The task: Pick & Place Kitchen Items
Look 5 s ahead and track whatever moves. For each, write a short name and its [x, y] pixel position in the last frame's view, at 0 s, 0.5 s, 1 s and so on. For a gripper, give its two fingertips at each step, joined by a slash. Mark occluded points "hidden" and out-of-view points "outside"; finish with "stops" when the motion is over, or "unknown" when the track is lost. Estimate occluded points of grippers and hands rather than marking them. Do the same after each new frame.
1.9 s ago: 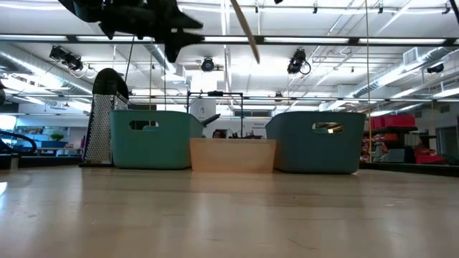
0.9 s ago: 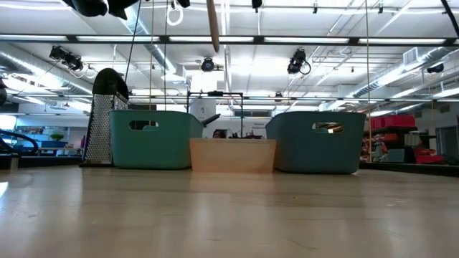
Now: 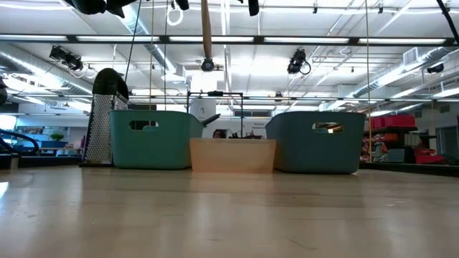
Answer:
wooden spoon: [205, 14] [206, 25] [200, 38] [184, 57] [169, 76] [162, 94] [168, 111] [174, 128] [178, 138] stops
robot's left gripper: outside outside [205, 4]/outside [187, 43]/[189, 39] [175, 68]/[179, 65] [171, 76]/[175, 74] [170, 79]/[179, 72] [179, 71]/[183, 62] [160, 49]/[157, 35] [127, 30]/[118, 15] [122, 49]/[113, 34]
robot's right gripper: outside outside [210, 13]/[215, 20] [212, 19]/[215, 23] [215, 25]/[217, 28] [218, 26]/[220, 30] [218, 26]/[220, 29] [219, 28]/[221, 31] [228, 26]/[229, 29] [273, 32]/[274, 36] [305, 54]/[306, 57]

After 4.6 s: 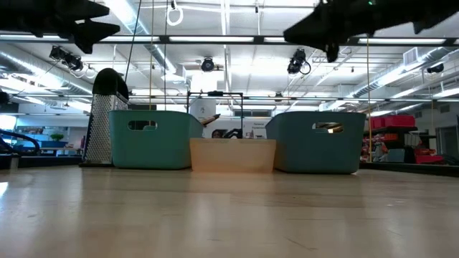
robot's left gripper: [123, 30]/[113, 14] [125, 54]/[117, 40] [131, 68]/[123, 52] [126, 72]/[117, 59] [126, 74]/[116, 63] [126, 75]/[116, 63] [126, 75]/[116, 64] [126, 73]/[116, 61] [126, 71]/[117, 59] [127, 71]/[117, 59] [125, 77]/[114, 64]
robot's right gripper: [281, 35]/[282, 39] [308, 57]/[309, 60] [323, 74]/[323, 76] [326, 74]/[325, 75] [327, 87]/[327, 89] [329, 57]/[329, 59] [348, 65]/[347, 67] [352, 87]/[352, 88] [351, 80]/[351, 82] stops

